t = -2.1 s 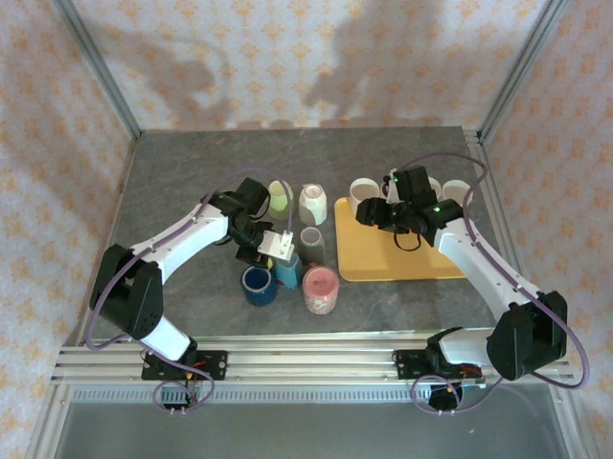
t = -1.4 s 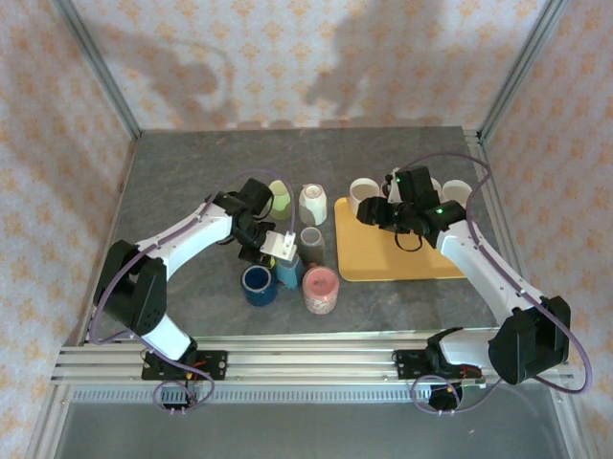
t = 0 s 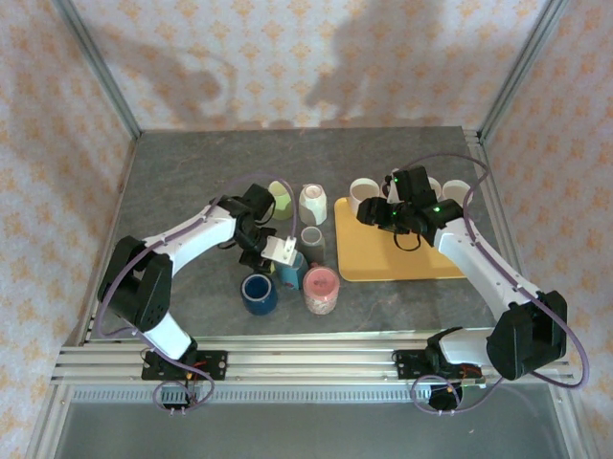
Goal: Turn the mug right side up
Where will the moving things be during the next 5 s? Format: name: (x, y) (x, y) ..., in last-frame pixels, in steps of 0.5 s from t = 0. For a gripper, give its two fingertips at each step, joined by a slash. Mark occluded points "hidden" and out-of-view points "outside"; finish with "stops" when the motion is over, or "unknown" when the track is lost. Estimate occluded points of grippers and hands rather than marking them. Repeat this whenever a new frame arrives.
light blue mug with red flower: (292, 271) (293, 272) (293, 272) (284, 259) (284, 220) (269, 160) (268, 131) (275, 124) (283, 116) (289, 118) (296, 122)
robot's left gripper: (277, 258)/(273, 269) (279, 263)/(276, 271) (279, 265)/(278, 269) (267, 254)/(266, 258) (266, 226)/(267, 230) (261, 176)/(264, 179) (268, 148)/(271, 149) (282, 144)/(284, 145) (286, 138)/(288, 138) (296, 141)/(298, 141) (297, 137)/(299, 138)
robot's right gripper: (362, 214)/(379, 218) (363, 213)/(380, 218) (364, 212)/(381, 217) (364, 212)/(381, 217) (364, 208)/(381, 213) (350, 201)/(361, 202) (337, 188)/(341, 187) (317, 168)/(319, 169) (305, 161)/(305, 163) (303, 153)/(303, 155) (303, 145)/(303, 146)

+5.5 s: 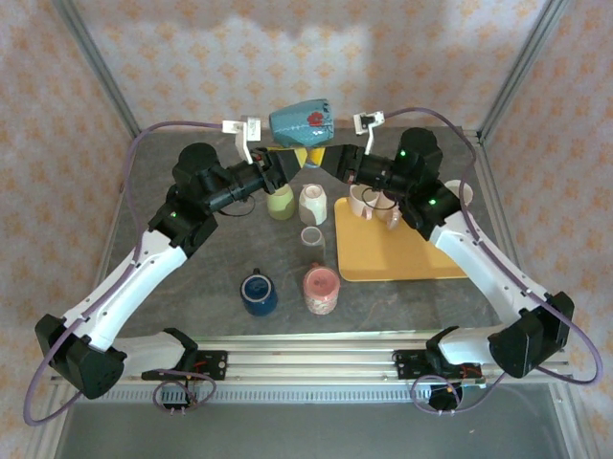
light blue mug with red flower: (302, 125) (324, 138) (355, 163) hidden hidden hidden hidden hidden hidden hidden hidden
robot's left gripper: (297, 149)/(304, 151) (294, 156)/(306, 160) (286, 172)/(306, 181) (281, 181)/(308, 193) (283, 190)/(310, 200) (283, 195)/(310, 204) (282, 198)/(309, 208) stops
robot's right gripper: (312, 155)/(313, 155) (329, 159)/(330, 160) (364, 184)/(367, 185) (394, 220)/(397, 220) (443, 250)/(446, 251) (441, 249)/(444, 250) (448, 253)/(451, 255) (455, 251)/(459, 252) (453, 243)/(456, 244) (449, 240)/(456, 242) (443, 237)/(457, 242)

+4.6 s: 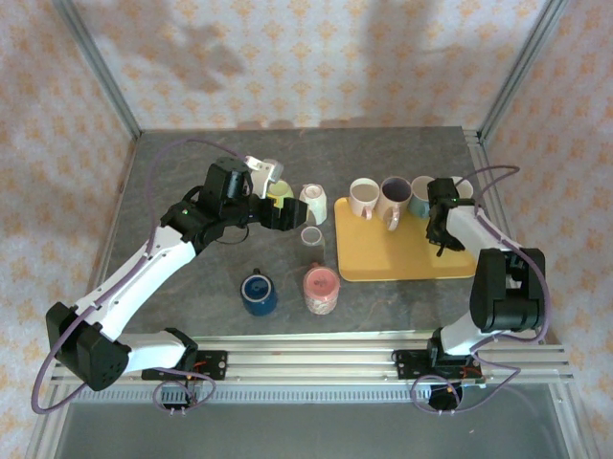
robot's left gripper: (279, 200)/(307, 209) (278, 200)/(306, 208) (267, 198)/(297, 207) (249, 204)/(282, 209) (248, 210)/(275, 210) (246, 217)/(276, 215) (286, 213)/(316, 222) (297, 234)/(326, 233) (295, 240)/(322, 236) (296, 241)/(319, 234) (281, 242)/(296, 227)
robot's right gripper: (446, 241)/(455, 243) (443, 237)/(458, 241) (447, 209)/(468, 218) (422, 191)/(441, 200) (400, 201)/(419, 208) (393, 209)/(411, 215) (391, 217)/(410, 223) (391, 218)/(410, 224) (391, 223)/(409, 229) stops

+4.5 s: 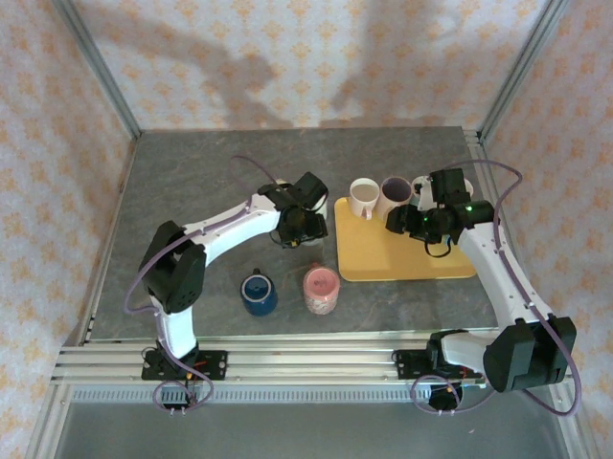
gray mug: (310, 246) (304, 243) (298, 240) (294, 238) stops
robot's left gripper: (296, 241)/(318, 234) (281, 242)/(296, 227) (283, 237)/(291, 220) (286, 240)/(292, 215) (270, 232)/(287, 200) (221, 208)/(253, 221) (249, 211)/(258, 238) (266, 214)/(267, 234) (277, 218)/(276, 237) (279, 223)/(278, 237) (281, 228)/(279, 236)
robot's right gripper: (390, 224)/(409, 230) (391, 224)/(410, 230) (389, 225)/(408, 231) (388, 224)/(407, 229) (390, 223)/(409, 227) (386, 216)/(405, 222) (381, 215)/(398, 222) (381, 213)/(398, 221) stops

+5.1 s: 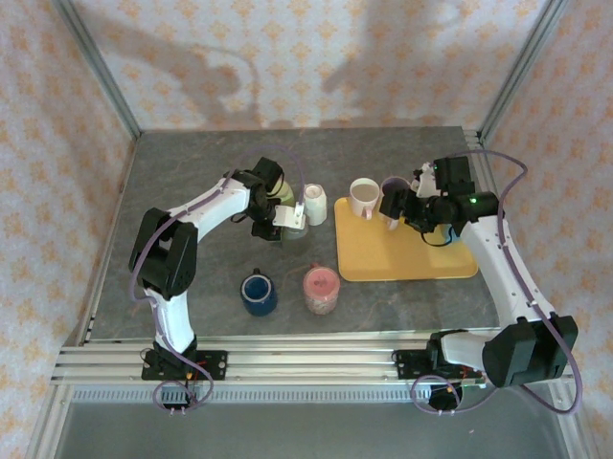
gray mug: (294, 236) (294, 237) (297, 229) (292, 203) (288, 171) (284, 138) (289, 131) (296, 131) (298, 129) stops
robot's left gripper: (280, 228)/(279, 237) (280, 236)/(279, 239) (284, 230)/(284, 234) (278, 211)/(279, 215) (276, 171)/(279, 173) (286, 158)/(289, 160) (297, 152)/(299, 154) (303, 152)/(304, 153) (305, 152)/(306, 154) (300, 155)/(304, 158) (297, 159)/(306, 166)
robot's right gripper: (382, 209)/(398, 217) (383, 208)/(400, 216) (386, 206)/(403, 214) (378, 206)/(393, 212) (354, 195)/(361, 197) (326, 187)/(329, 187) (315, 173)/(316, 172) (312, 167)/(313, 167) (310, 161)/(310, 160) (308, 161)/(309, 161) (314, 160)/(315, 160)

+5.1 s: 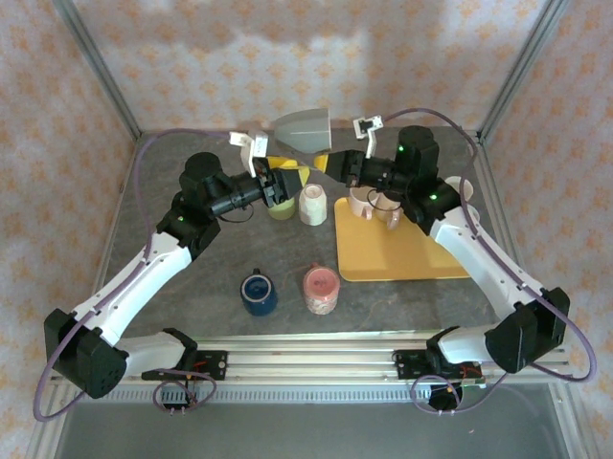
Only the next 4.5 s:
gray mug: (303, 132) (327, 148) (350, 185) (356, 205) (355, 213) (354, 215) (351, 218) stops
robot's left gripper: (296, 161)/(307, 169) (294, 166)/(307, 176) (288, 180)/(303, 193) (285, 192)/(302, 202) (281, 196)/(299, 206) (276, 201)/(295, 211) (273, 204)/(292, 214) (273, 204)/(292, 215) (271, 205)/(291, 216) (261, 209)/(285, 219)
robot's right gripper: (317, 162)/(318, 162) (338, 175)/(339, 175) (361, 207)/(363, 207) (366, 230)/(368, 230) (365, 228)/(367, 228) (364, 228)/(366, 228) (362, 228)/(363, 227) (363, 229)/(364, 228) (357, 232)/(366, 228) (359, 232)/(374, 227)

